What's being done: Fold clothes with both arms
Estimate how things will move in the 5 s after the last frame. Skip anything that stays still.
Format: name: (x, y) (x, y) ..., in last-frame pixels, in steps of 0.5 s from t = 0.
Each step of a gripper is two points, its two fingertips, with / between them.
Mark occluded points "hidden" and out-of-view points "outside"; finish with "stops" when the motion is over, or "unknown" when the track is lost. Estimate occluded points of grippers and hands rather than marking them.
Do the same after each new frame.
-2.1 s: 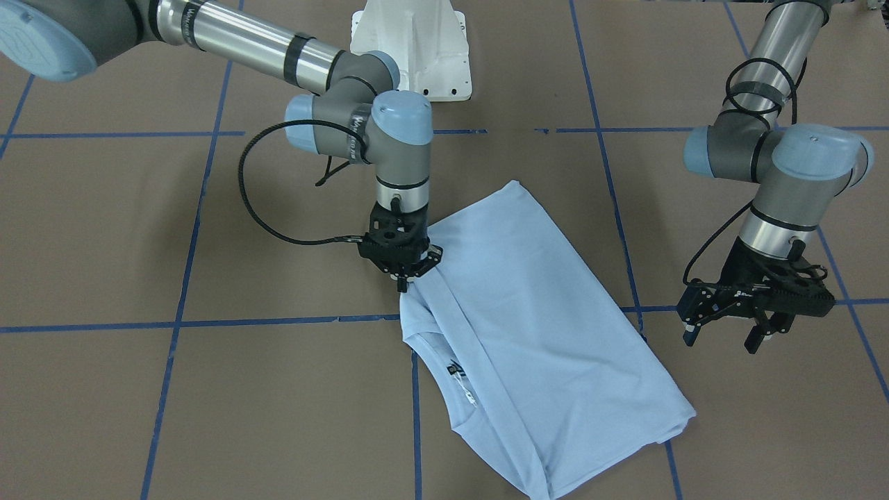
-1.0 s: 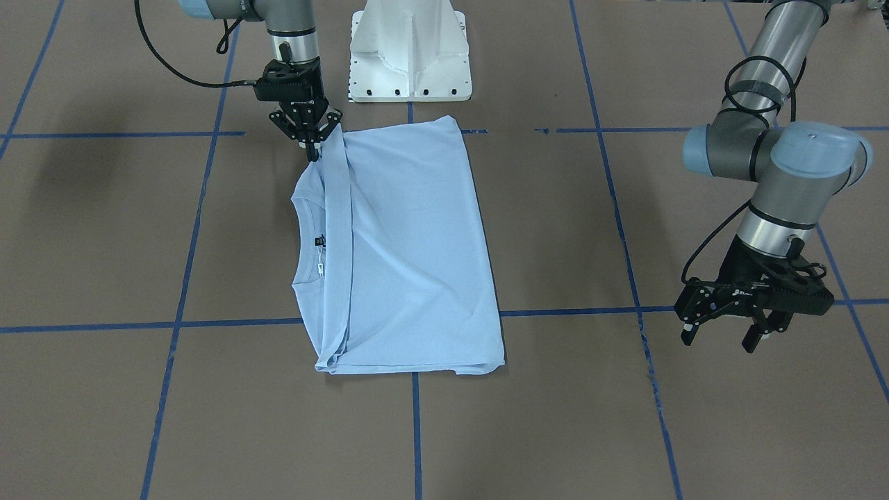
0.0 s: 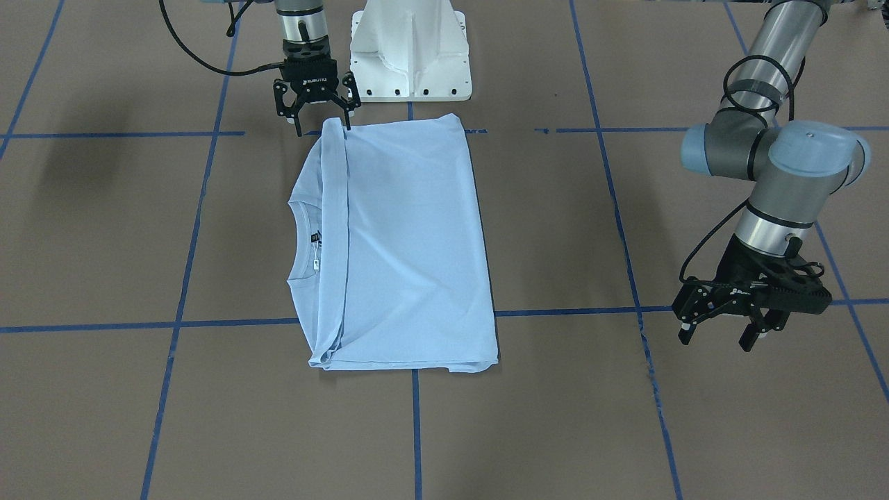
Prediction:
robot's right gripper: (347, 130)/(304, 136) (351, 120)/(318, 128) (343, 126)/(329, 129) (344, 124)/(331, 128) (344, 123)/(331, 127) (344, 122)/(332, 125) (343, 123)/(335, 125) (339, 127)/(339, 127) (308, 132)/(308, 132) (304, 119)/(304, 119) (316, 112)/(303, 113)

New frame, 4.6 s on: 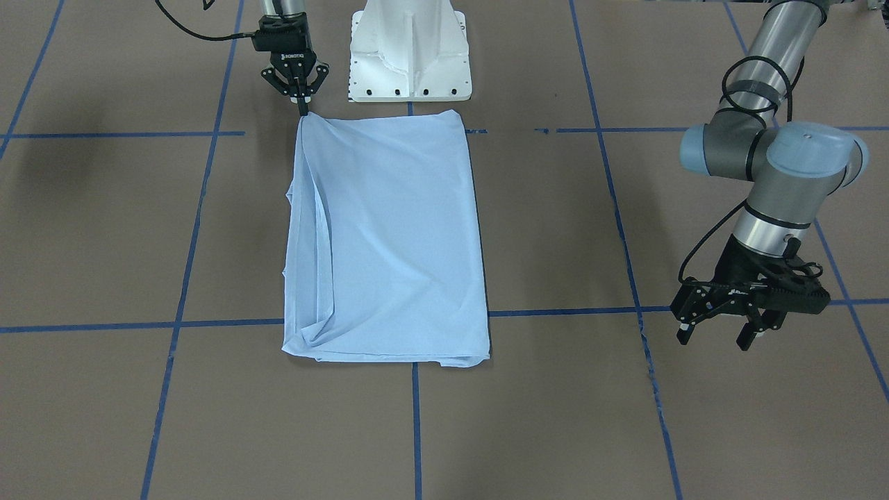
robot's left gripper: (738, 347)/(682, 341) (736, 347)/(680, 340) (717, 337)/(664, 330) (704, 332)/(652, 325) (703, 331)/(652, 325) (703, 331)/(652, 325) (702, 331)/(651, 324) (682, 318)/(632, 310) (617, 222)/(575, 209) (552, 168)/(521, 161) (505, 146)/(487, 144)
robot's right gripper: (305, 116)/(305, 116) (320, 111)/(302, 112) (347, 139)/(300, 144) (338, 200)/(290, 207) (331, 213)/(284, 219) (320, 215)/(273, 222) (290, 228)/(241, 235) (300, 221)/(250, 230) (313, 186)/(267, 193) (330, 160)/(291, 165) (335, 155)/(297, 159)

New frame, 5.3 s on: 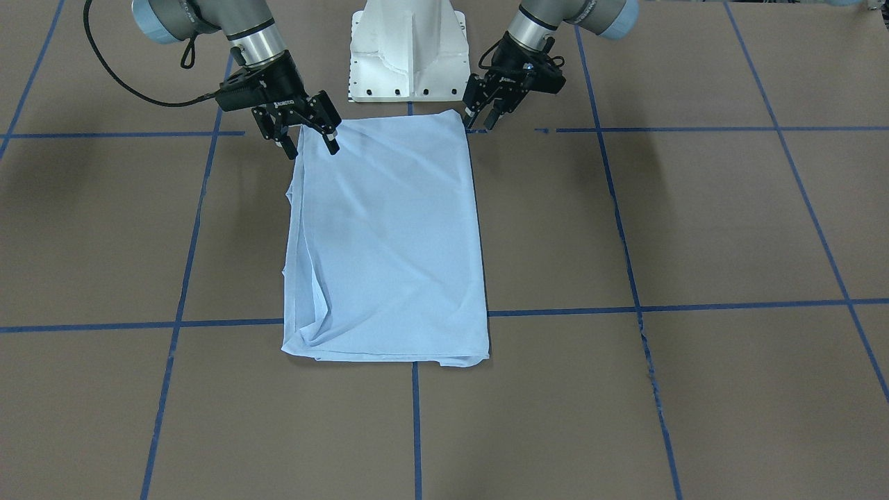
light blue T-shirt: (386, 240) (386, 240) (386, 240) (386, 240) (386, 240) (386, 240) (386, 240) (386, 240) (387, 241) (387, 242) (394, 223)
robot's left gripper: (486, 131)/(467, 129) (466, 127)/(446, 127) (464, 127)/(445, 126) (458, 126)/(446, 125) (452, 125)/(450, 124) (451, 124)/(450, 124) (452, 124)/(451, 124) (453, 125)/(451, 125) (453, 124)/(451, 124) (452, 124)/(451, 124) (453, 111)/(452, 111)
robot's right gripper: (335, 154)/(297, 159) (335, 155)/(297, 159) (336, 153)/(298, 158) (337, 153)/(299, 157) (344, 148)/(311, 149) (356, 138)/(325, 132) (350, 140)/(321, 132) (348, 142)/(320, 133) (353, 142)/(326, 134) (350, 141)/(342, 138) (353, 131)/(350, 131)

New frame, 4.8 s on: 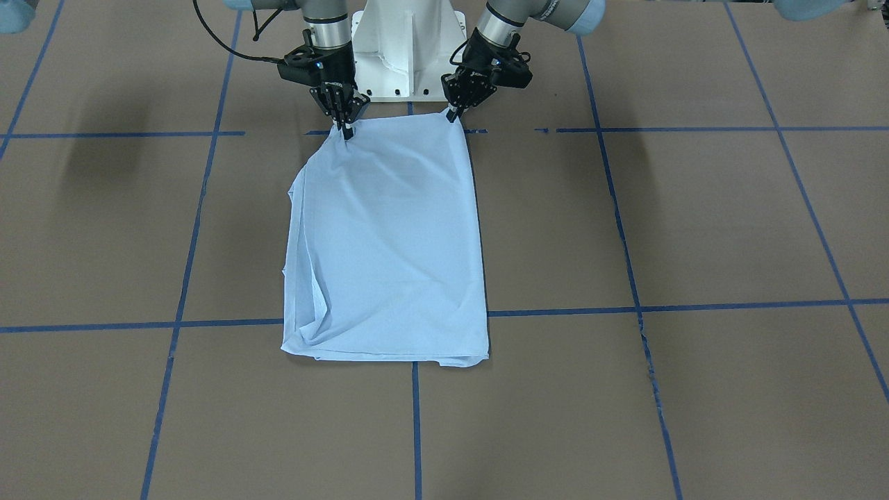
light blue T-shirt: (388, 243) (400, 201) (410, 176) (417, 169) (415, 193) (414, 217) stops
robot's left gripper: (452, 123)/(450, 122) (459, 77)/(457, 77) (472, 18)/(471, 18) (476, 57)/(474, 57) (485, 128)/(483, 128) (492, 186)/(490, 186) (494, 226)/(492, 227) (498, 238)/(495, 238) (504, 237)/(482, 238) (519, 233)/(471, 230) (519, 233)/(471, 230)
robot's right gripper: (348, 139)/(346, 138) (354, 111)/(351, 110) (350, 65)/(347, 65) (364, 96)/(361, 95) (371, 151)/(368, 150) (377, 193)/(374, 192) (371, 213)/(368, 212) (370, 232)/(367, 230) (381, 238)/(358, 231) (414, 219)/(366, 214) (415, 214)/(368, 214)

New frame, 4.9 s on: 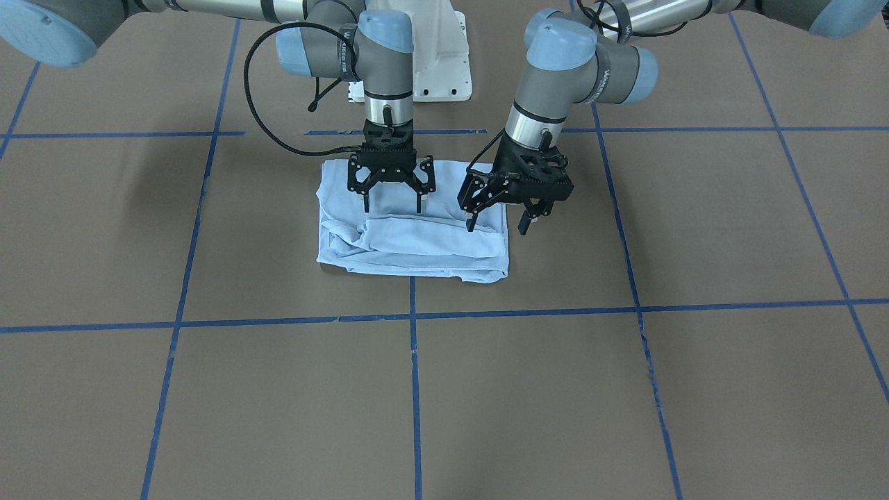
robot's left gripper: (519, 233)/(471, 230) (520, 233)/(472, 230) (519, 232)/(471, 229) (519, 232)/(471, 229) (518, 232)/(471, 229) (514, 233)/(469, 233) (512, 238)/(468, 239) (518, 259)/(473, 263) (550, 303)/(502, 309) (550, 305)/(501, 308) (552, 299)/(503, 302)
robot's right gripper: (417, 211)/(370, 211) (412, 218)/(365, 219) (393, 245)/(345, 244) (345, 304)/(292, 301) (352, 308)/(297, 310) (357, 301)/(302, 304) (357, 301)/(302, 304) (356, 301)/(301, 304) (356, 301)/(301, 304) (384, 284)/(332, 289) (384, 270)/(349, 275)

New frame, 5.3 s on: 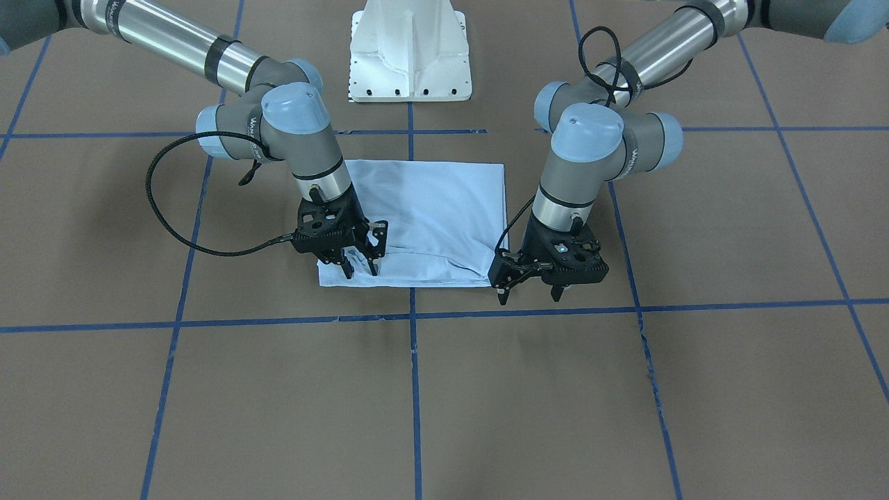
light blue T-shirt: (414, 224) (414, 224) (414, 224) (414, 224) (412, 226) (406, 231) (400, 236) (397, 239) (397, 240) (397, 240) (402, 245)
robot's left gripper: (552, 299)/(503, 302) (553, 299)/(504, 302) (552, 299)/(504, 301) (553, 299)/(504, 301) (552, 299)/(504, 301) (551, 298)/(503, 300) (551, 298)/(502, 300) (546, 296)/(498, 298) (514, 273)/(468, 274) (512, 272)/(466, 273) (518, 280)/(473, 284)
robot's right gripper: (376, 273)/(351, 276) (369, 276)/(350, 278) (356, 272)/(338, 275) (361, 267)/(344, 270) (355, 269)/(349, 270) (344, 278)/(343, 278) (330, 291)/(329, 291) (323, 302)/(312, 303) (305, 308)/(252, 318) (301, 308)/(244, 319) (299, 309)/(243, 320)

